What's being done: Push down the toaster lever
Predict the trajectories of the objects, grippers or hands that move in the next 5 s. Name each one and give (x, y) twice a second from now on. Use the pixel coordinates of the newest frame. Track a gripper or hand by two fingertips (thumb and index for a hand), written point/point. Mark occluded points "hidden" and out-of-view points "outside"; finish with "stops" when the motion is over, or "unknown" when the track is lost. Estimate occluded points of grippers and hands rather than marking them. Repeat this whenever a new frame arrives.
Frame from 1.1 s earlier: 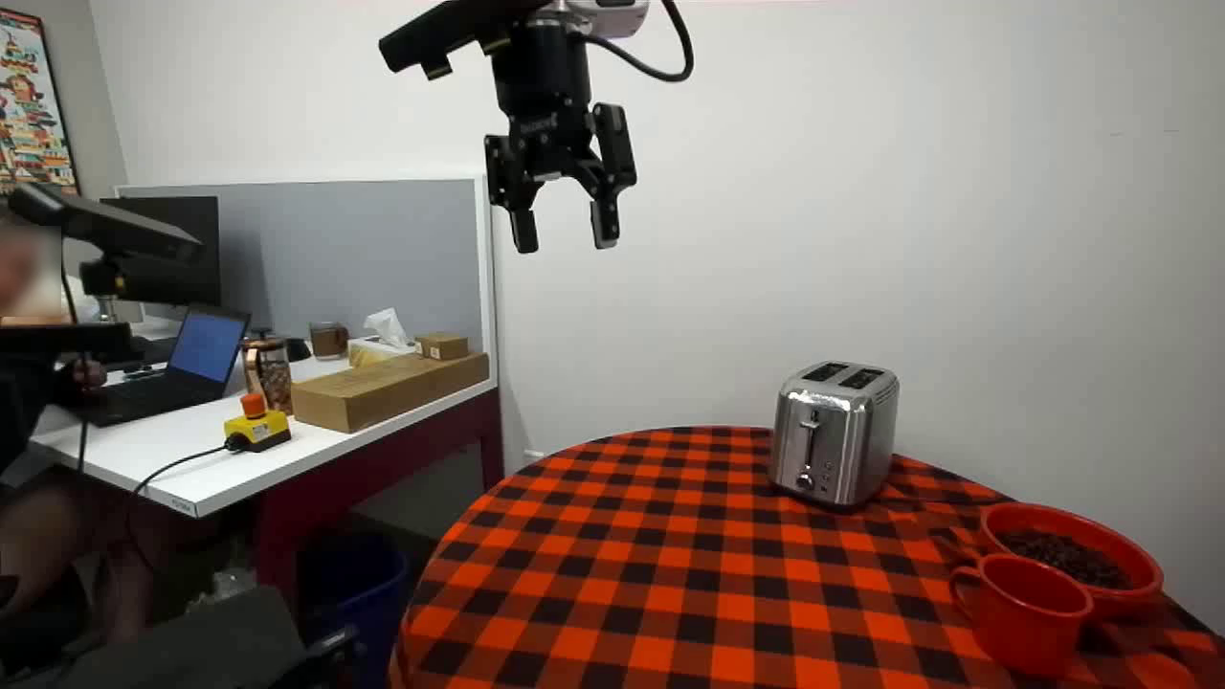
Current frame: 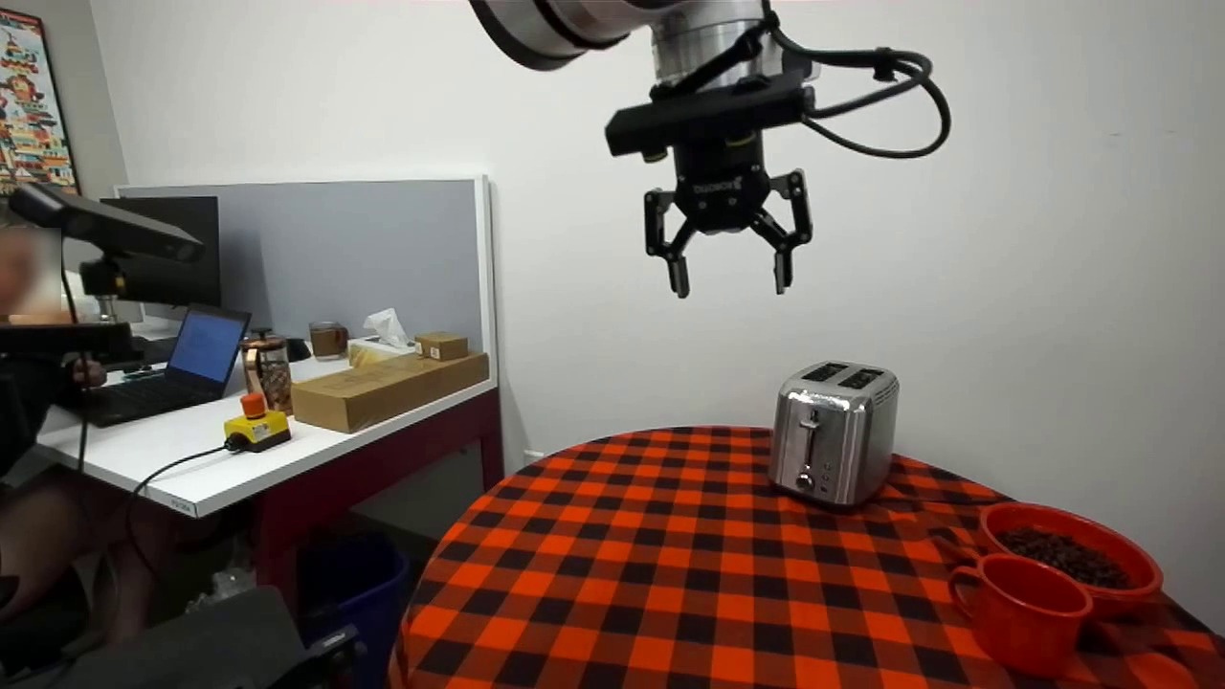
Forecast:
person's hand: (92, 367)/(103, 377) (98, 368)/(109, 378) (140, 389)/(149, 402) (130, 391)/(138, 403) (80, 392)/(92, 402) outside outside outside outside (98, 379)/(109, 387) outside
gripper: (777, 293)/(689, 296) (847, 337)/(767, 339) (865, 362)/(792, 360) (854, 396)/(807, 388) (820, 379)/(812, 376) (801, 392)/(800, 392) (806, 424)/(805, 424) (818, 437)/(817, 437) (816, 427)/(816, 427) (818, 415)/(818, 415) (820, 417)/(819, 417)

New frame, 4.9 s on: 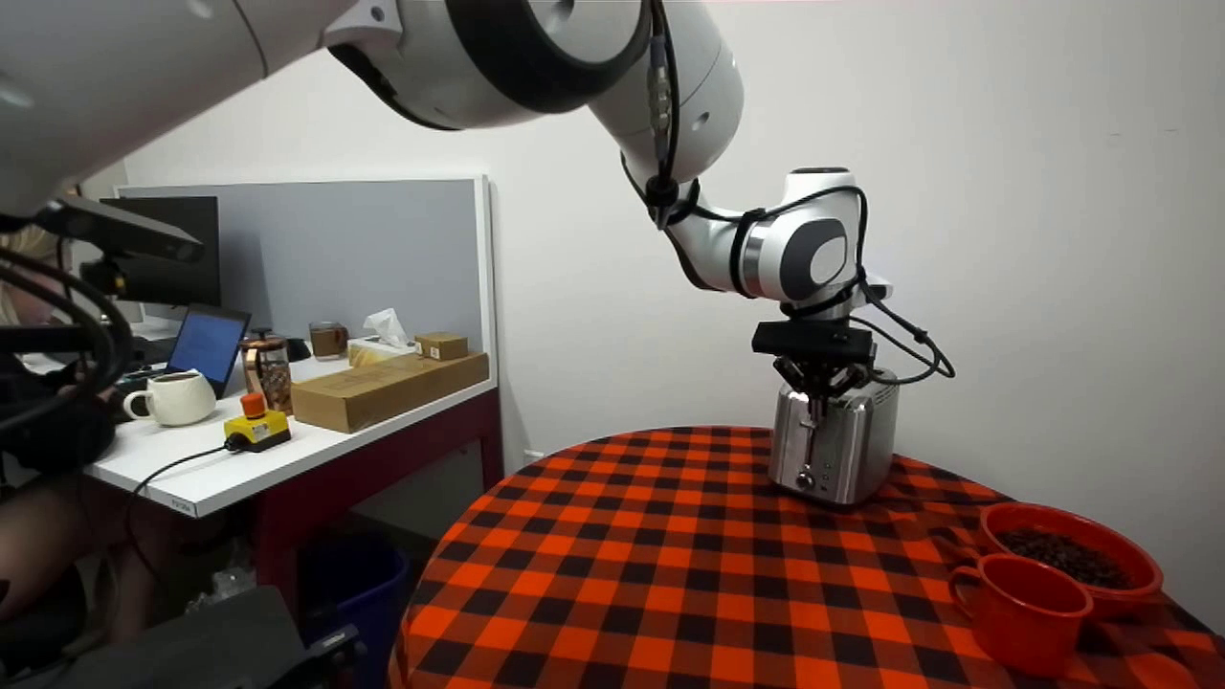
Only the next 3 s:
toaster lever: (808, 425) (808, 434) (806, 456) stops
gripper: (820, 417)/(820, 417) (817, 427)/(816, 427) (811, 452)/(810, 452) (808, 463)/(808, 463) (821, 467)/(793, 458) (772, 422)/(716, 398) (748, 400)/(676, 389)

